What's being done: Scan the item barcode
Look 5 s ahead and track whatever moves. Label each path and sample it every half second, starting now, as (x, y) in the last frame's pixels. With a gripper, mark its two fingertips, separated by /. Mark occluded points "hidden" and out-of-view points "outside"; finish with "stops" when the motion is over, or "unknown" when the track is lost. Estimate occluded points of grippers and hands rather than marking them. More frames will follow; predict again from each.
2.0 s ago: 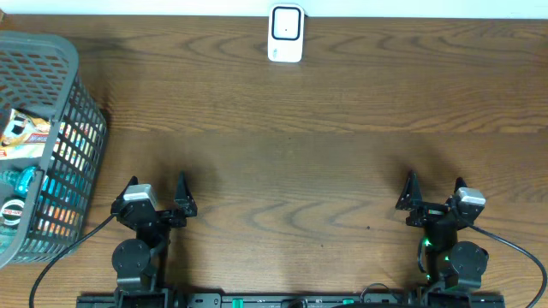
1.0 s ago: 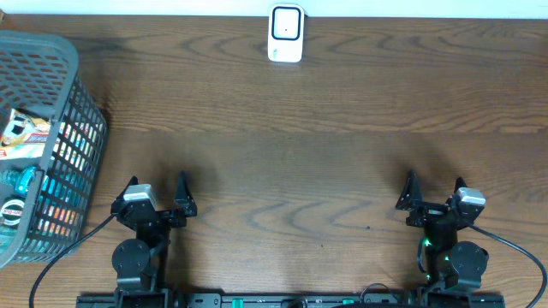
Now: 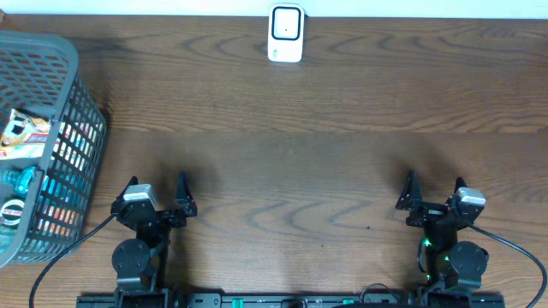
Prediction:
left gripper: (134, 176)/(182, 171) (134, 176)/(182, 171) (134, 176)/(182, 171) (139, 174)/(188, 170) (81, 132)/(150, 126) (53, 92)/(130, 86) outside (0, 163)/(19, 158) (17, 198)/(27, 164) (20, 196)/(26, 169) outside

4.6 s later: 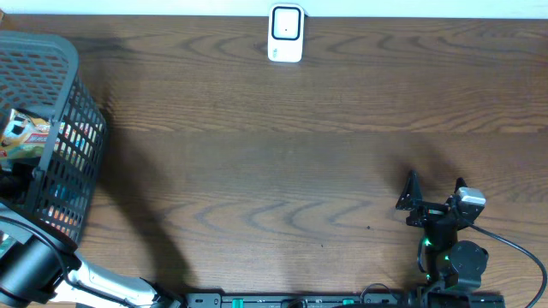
blue mouthwash bottle: (36, 185) hidden hidden (228, 127) (249, 142) (252, 146) stops
yellow snack bag: (41, 139) (41, 139) (41, 139) (41, 139) (41, 139) (41, 139) (41, 139) (41, 139) (42, 140) (43, 141) (92, 128)
left gripper: (21, 195)/(26, 169) outside outside (214, 128)/(238, 130) (239, 143)/(259, 144) (239, 146)/(263, 148) (205, 135)/(250, 134) (121, 83)/(190, 82) (84, 106)/(132, 107) (47, 128)/(73, 132) (79, 125)/(97, 131)

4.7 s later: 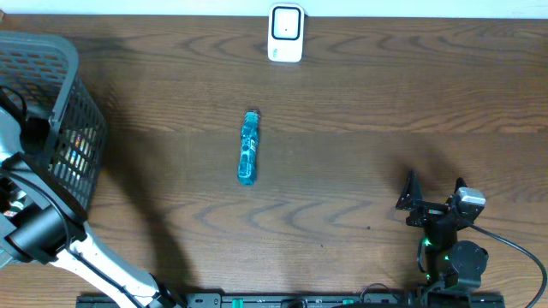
yellow snack bag: (43, 142) (125, 119) (207, 95) (289, 72) (300, 110) (310, 147) stops
left gripper: (33, 137)/(50, 142) (111, 117)/(128, 123) (189, 98)/(206, 104) (267, 79)/(284, 86) (265, 79)/(299, 89) (264, 79)/(313, 92) (0, 98)/(47, 90) (4, 175)/(38, 156) (15, 209)/(43, 187) (32, 226)/(55, 203) (43, 228)/(58, 207)

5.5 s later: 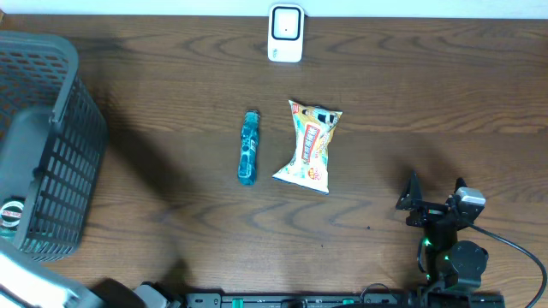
small orange tissue pack: hidden (151, 111) (205, 156) (214, 162) stops
left gripper: outside (130, 118)/(159, 110) (192, 151)/(217, 151) (168, 103)/(217, 104) (63, 116)/(105, 109) (0, 172)/(24, 154) (0, 201)/(21, 180) (1, 210)/(21, 189) (1, 219)/(22, 198) outside outside

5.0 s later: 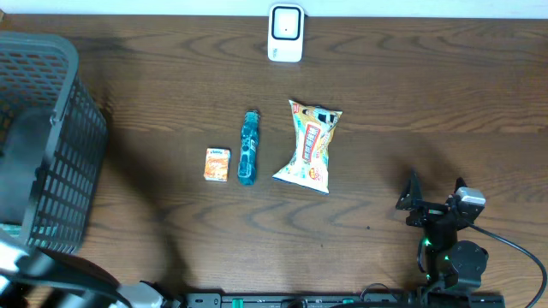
dark green box with round white label: hidden hidden hidden (247, 173) (289, 172) (331, 172) (339, 172) stops
left gripper: outside outside outside (232, 162)/(261, 171) (272, 156)/(306, 165) (312, 150)/(351, 160) (205, 115)/(247, 119) (58, 175)/(80, 159) (0, 221)/(21, 195) outside outside

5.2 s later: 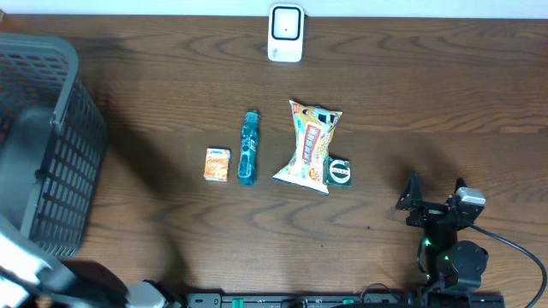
blue mouthwash bottle: (248, 147) (248, 147) (248, 147) (248, 147) (244, 148) (239, 148) stops
light teal packet: hidden (120, 87) hidden (276, 151) (273, 152) stops
left gripper: outside (118, 96)/(142, 101) (259, 163)/(277, 176) (267, 151)/(287, 169) (266, 148)/(286, 166) (262, 146)/(283, 164) (250, 139)/(289, 164) (180, 68)/(257, 81) (89, 29)/(195, 26) (0, 77)/(89, 62) outside

